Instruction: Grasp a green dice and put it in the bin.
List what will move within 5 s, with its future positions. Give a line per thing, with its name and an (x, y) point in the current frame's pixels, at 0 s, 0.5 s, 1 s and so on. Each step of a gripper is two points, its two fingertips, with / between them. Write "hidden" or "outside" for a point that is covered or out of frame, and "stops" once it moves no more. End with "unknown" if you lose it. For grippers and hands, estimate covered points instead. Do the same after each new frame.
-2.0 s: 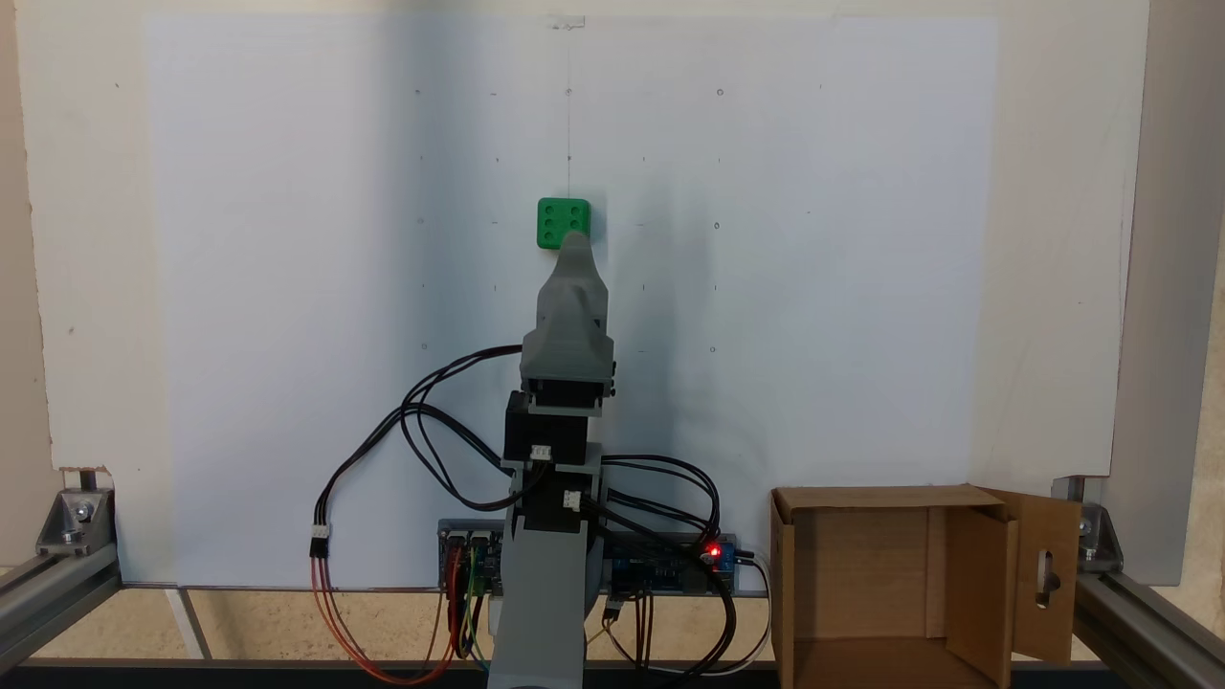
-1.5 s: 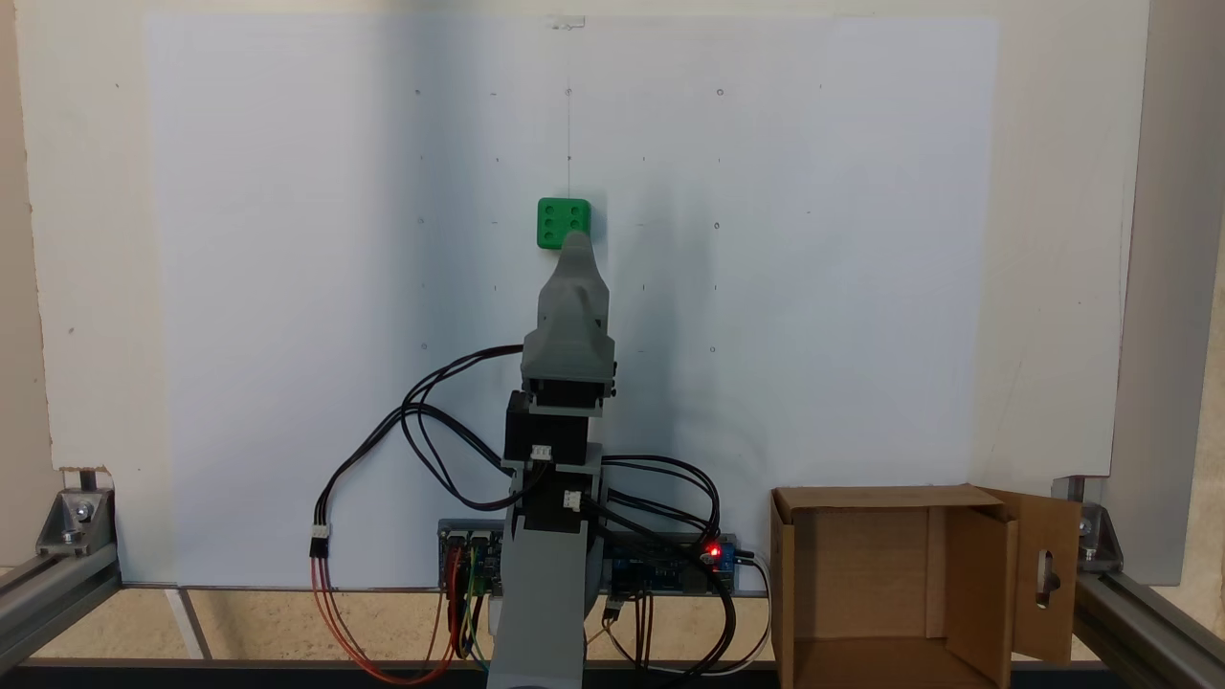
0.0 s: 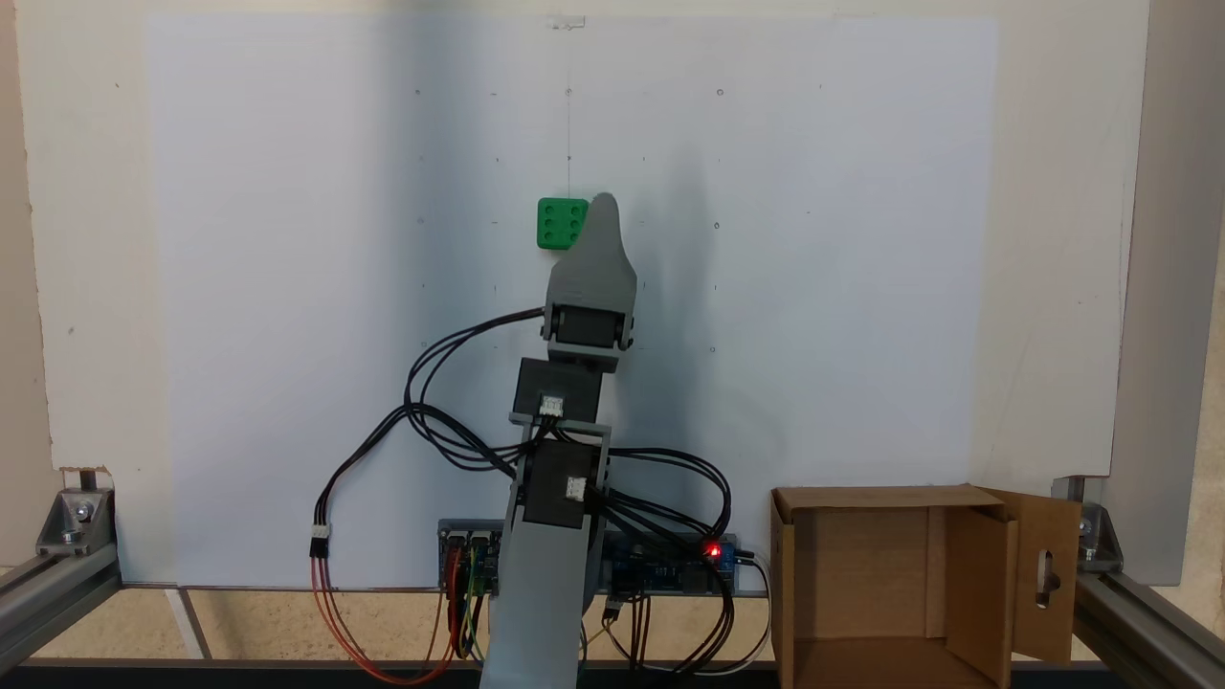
gripper: (594, 219)/(597, 220) (569, 171)/(571, 219) (571, 181)/(570, 260) (571, 139)/(567, 221) (559, 119)/(558, 200) (559, 124)/(559, 202) (546, 132)/(548, 208) (556, 125)/(555, 200) (569, 127)/(565, 198) (569, 133)/(565, 194) (568, 157)/(566, 192)

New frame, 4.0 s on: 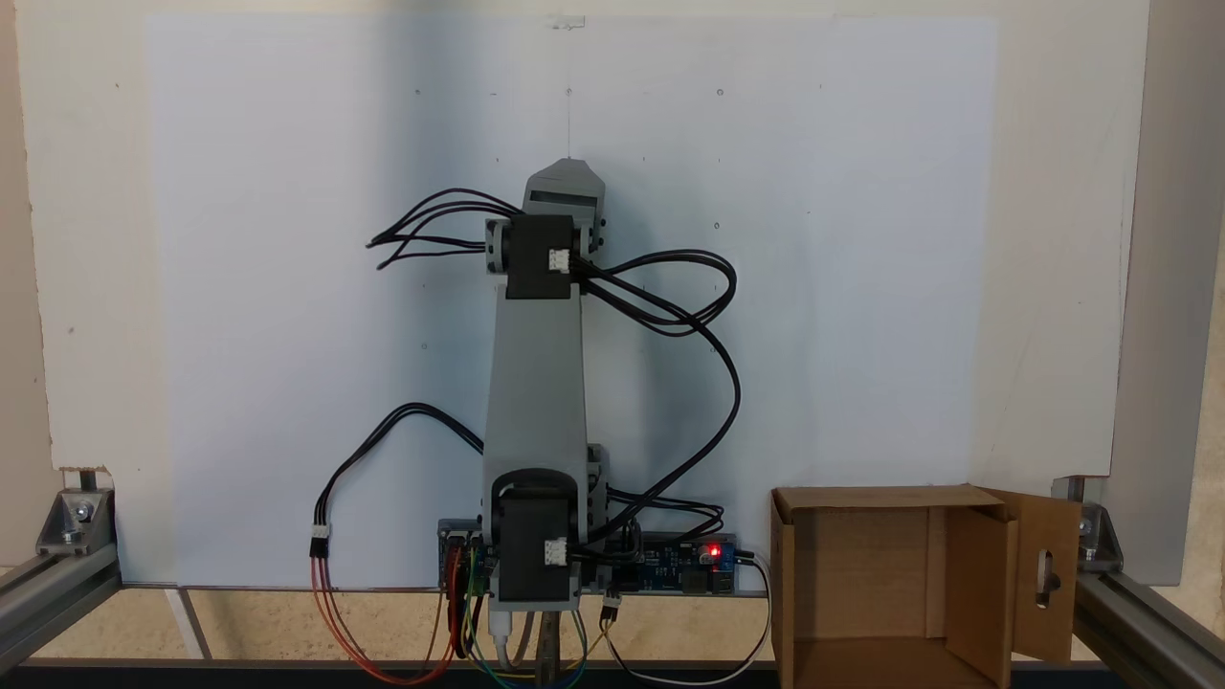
green dice: hidden hidden hidden hidden hidden (859, 467) (869, 505) (879, 544) (886, 556) stops
gripper: (569, 127)/(565, 198) (569, 133)/(565, 194) (568, 157)/(566, 192) (592, 148)/(586, 184) (845, 239)/(817, 264) (981, 501)/(940, 508) (957, 584)/(917, 585) (963, 582)/(924, 584) (1002, 596)/(933, 596) (1048, 342)/(969, 343) (508, 147)/(525, 176)

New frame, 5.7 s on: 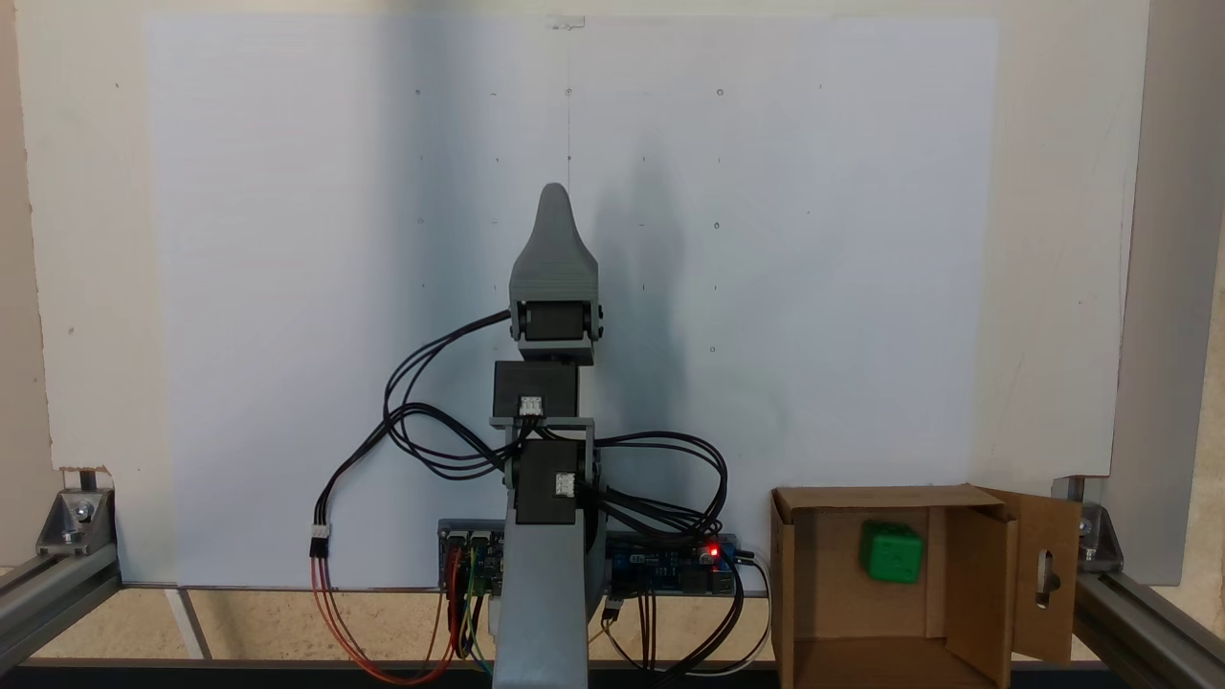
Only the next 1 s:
gripper: (540, 206)/(550, 211) (541, 296)/(550, 270) (532, 391)/(541, 321)

